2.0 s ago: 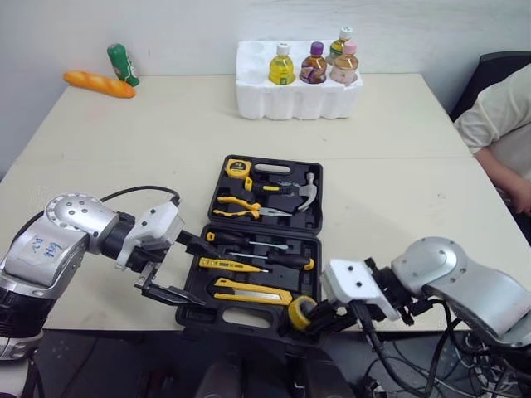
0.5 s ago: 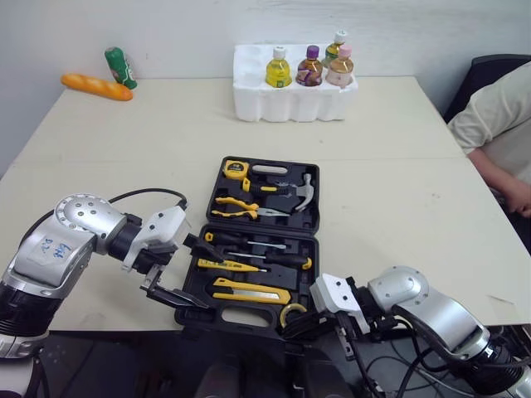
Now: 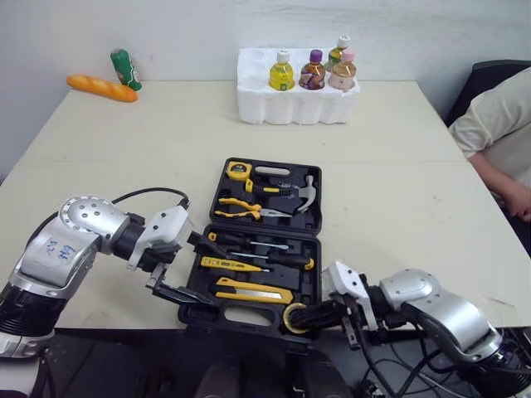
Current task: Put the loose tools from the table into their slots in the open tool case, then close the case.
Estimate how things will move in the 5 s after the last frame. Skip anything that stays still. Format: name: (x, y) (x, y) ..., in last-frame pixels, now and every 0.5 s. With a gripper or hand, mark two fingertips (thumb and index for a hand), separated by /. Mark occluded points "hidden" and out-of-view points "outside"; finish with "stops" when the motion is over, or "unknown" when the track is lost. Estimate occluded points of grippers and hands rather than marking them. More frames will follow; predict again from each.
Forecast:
yellow tape roll: (297, 318) (310, 313) (323, 307) (329, 303) (322, 302) (321, 302) (321, 302) (321, 302) (322, 302) (323, 304) (323, 307)
black plastic tool case: (258, 253) (268, 250) (278, 247) (281, 245) (275, 244) (274, 244) (274, 244) (274, 244) (274, 245) (275, 247) (277, 249)
left gripper: (228, 256)/(216, 306) (229, 242)/(220, 276) (229, 228)/(224, 245) (227, 214)/(224, 220) (220, 199)/(218, 203) (229, 198)/(228, 202) (233, 196)/(232, 201) (235, 198)/(233, 203) (236, 200)/(234, 205) (237, 203)/(235, 208) (238, 206)/(235, 212)
right gripper: (290, 316)/(291, 323) (307, 280)/(310, 286) (325, 243)/(328, 250) (333, 215)/(336, 221) (327, 197)/(328, 202) (308, 195)/(311, 200) (313, 192)/(316, 198) (317, 197)/(320, 203) (315, 201)/(319, 207) (310, 201)/(314, 208) (307, 204)/(311, 211)

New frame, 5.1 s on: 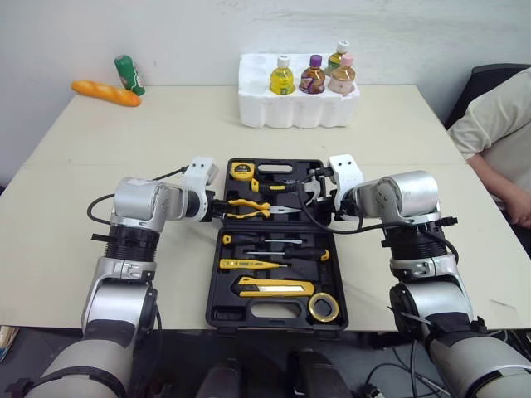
black plastic tool case: (277, 250) (277, 250) (277, 250) (276, 251) (275, 252) (288, 255) (285, 252) (287, 250) (293, 254) stops
left gripper: (238, 206)/(236, 212) (238, 206)/(236, 212) (211, 226)/(214, 241) (183, 246)/(193, 270) (156, 266)/(172, 298) (163, 226)/(175, 244) (219, 190)/(221, 193) (241, 195)/(242, 198) (238, 224)/(237, 228) (278, 228)/(277, 233) (348, 216)/(348, 221)
right gripper: (307, 205)/(311, 211) (306, 205)/(310, 211) (333, 227)/(335, 247) (360, 248)/(359, 283) (387, 270)/(383, 319) (370, 306)/(366, 339) (338, 316)/(339, 322) (340, 300)/(340, 306) (348, 272)/(349, 279) (358, 261)/(359, 267) (369, 261)/(369, 265)
human hand: (529, 215)/(525, 226) (529, 215)/(525, 226) (527, 211)/(521, 222) (525, 208)/(517, 219) (523, 204)/(514, 216) (529, 217)/(527, 228) (529, 213)/(525, 224) stops

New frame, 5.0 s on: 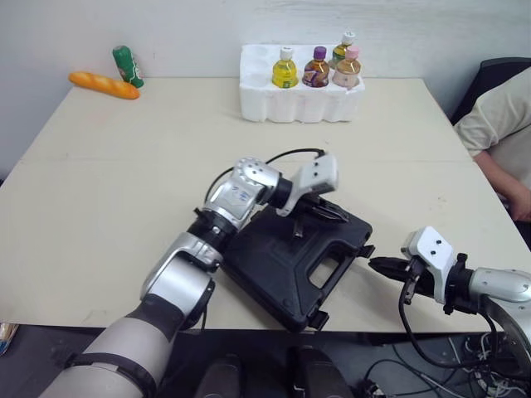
left gripper: (348, 216)/(348, 221) (346, 222)/(346, 227) (344, 227)/(343, 232) (340, 231)/(338, 236) (321, 261)/(318, 267) (305, 293)/(302, 301) (303, 293)/(300, 299) (304, 293)/(301, 299) (304, 292)/(301, 299) (304, 289)/(301, 296) (301, 280)/(298, 286)
right gripper: (369, 261)/(369, 265) (363, 254)/(363, 259) (356, 248)/(357, 252) (354, 249)/(355, 253) (343, 292)/(344, 297) (325, 328)/(325, 333) (313, 314)/(314, 321) (316, 316)/(316, 322) (317, 316)/(317, 321) (316, 312)/(316, 317) (322, 302)/(322, 307)
human hand: (529, 211)/(525, 221) (526, 210)/(520, 221) (523, 208)/(515, 220) (522, 208)/(513, 220) (527, 214)/(520, 225) (529, 219)/(524, 230) stops

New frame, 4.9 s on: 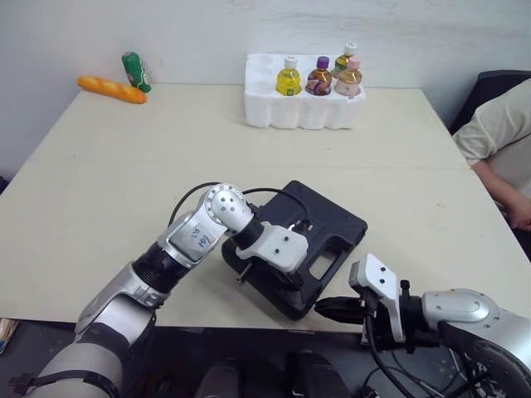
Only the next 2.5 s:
left gripper: (303, 283)/(300, 289) (288, 260)/(286, 273) (266, 222)/(265, 256) (295, 284)/(291, 290) (302, 284)/(299, 289) (301, 281)/(298, 288)
right gripper: (314, 304)/(314, 309) (353, 290)/(352, 300) (381, 280)/(374, 303) (334, 308)/(334, 313) (319, 304)/(319, 309) (322, 295)/(322, 300)

